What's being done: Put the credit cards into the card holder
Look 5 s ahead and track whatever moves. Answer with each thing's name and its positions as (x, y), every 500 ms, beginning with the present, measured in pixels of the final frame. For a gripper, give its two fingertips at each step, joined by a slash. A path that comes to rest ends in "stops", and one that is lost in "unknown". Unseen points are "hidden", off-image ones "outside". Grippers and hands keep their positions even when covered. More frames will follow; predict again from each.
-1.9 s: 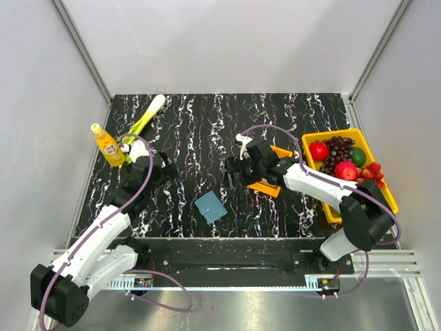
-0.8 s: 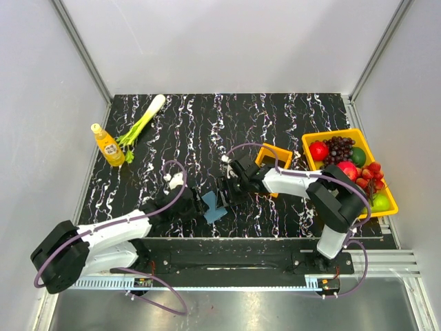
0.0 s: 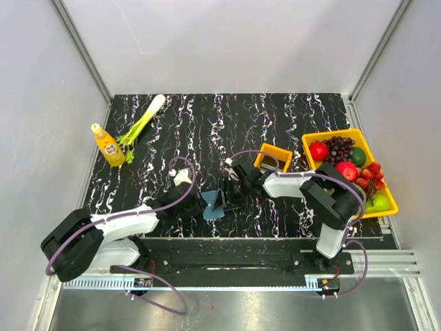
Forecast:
blue card holder: (212, 205) (212, 199) (214, 193) (216, 193) (217, 193) stops
left gripper: (206, 210)/(203, 199) (209, 208)/(207, 197) (215, 200)/(215, 191) (219, 198)/(219, 190) (222, 197)/(222, 190) (224, 197)/(224, 190) (223, 197)/(223, 190) (221, 196)/(221, 190) (215, 199)/(215, 194) (213, 199)/(213, 191) (218, 197)/(219, 190)
right gripper: (217, 209)/(218, 194) (219, 204)/(223, 193) (222, 199)/(225, 190) (224, 199)/(227, 189) (226, 200)/(228, 189) (227, 200)/(229, 189) stops

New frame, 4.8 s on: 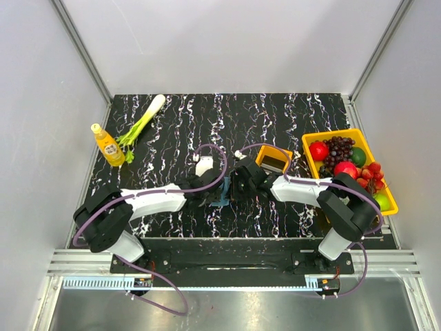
blue card holder: (220, 192) (219, 192) (218, 193) (215, 194) (213, 194) (207, 193) (204, 191) stops
left gripper: (219, 198)/(220, 190) (217, 196)/(218, 190) (213, 194)/(215, 190) (208, 188)/(209, 184) (202, 186)/(202, 182) (193, 191)/(193, 187) (192, 191)/(193, 187) (197, 185)/(197, 181) (198, 186)/(197, 180) (194, 188)/(193, 179) (193, 188)/(193, 179)
right gripper: (229, 198)/(230, 189) (229, 198)/(230, 189) (228, 199)/(228, 186) (226, 194)/(223, 181) (225, 191)/(222, 179) (231, 186)/(229, 175) (254, 175)/(250, 166) (272, 170)/(265, 163) (272, 171)/(264, 164) (271, 171)/(262, 163) (269, 169)/(261, 161)

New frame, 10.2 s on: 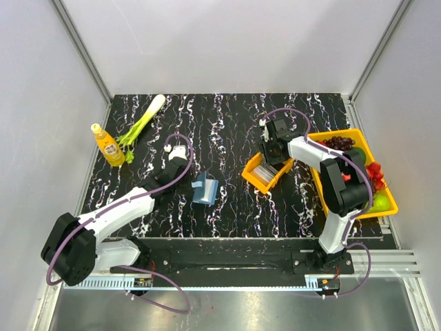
small orange bin: (268, 168) (267, 169) (266, 169) (264, 170) (259, 172) (257, 172) (260, 171) (261, 171) (262, 171) (263, 173) (263, 175)
black credit card: (271, 165) (270, 165) (270, 166) (268, 167) (263, 169) (261, 170) (264, 170) (264, 170) (266, 170) (269, 172) (268, 175)
left gripper: (192, 188)/(192, 179) (193, 188)/(192, 179) (193, 188)/(192, 179) (193, 188)/(192, 179) (193, 188)/(193, 179) (196, 189)/(195, 178) (214, 184)/(210, 165) (236, 175)/(230, 157) (241, 179)/(237, 162) (243, 176)/(241, 170) (243, 179)/(241, 174)
right gripper: (269, 165)/(263, 159) (269, 166)/(263, 161) (270, 167)/(260, 163) (270, 169)/(258, 166) (266, 168)/(259, 164) (266, 169)/(255, 164) (268, 170)/(256, 166) (269, 170)/(257, 166) (269, 170)/(257, 167) (269, 171)/(257, 169) (270, 174)/(257, 171)

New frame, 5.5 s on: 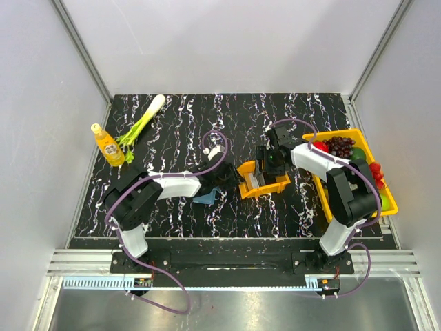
right gripper: (271, 177)/(258, 174) (270, 177)/(258, 174) (268, 177)/(259, 175) (267, 177)/(260, 175) (267, 175)/(262, 173) (266, 175)/(261, 173) (266, 177)/(255, 174) (263, 179)/(250, 177) (262, 177)/(254, 175) stops

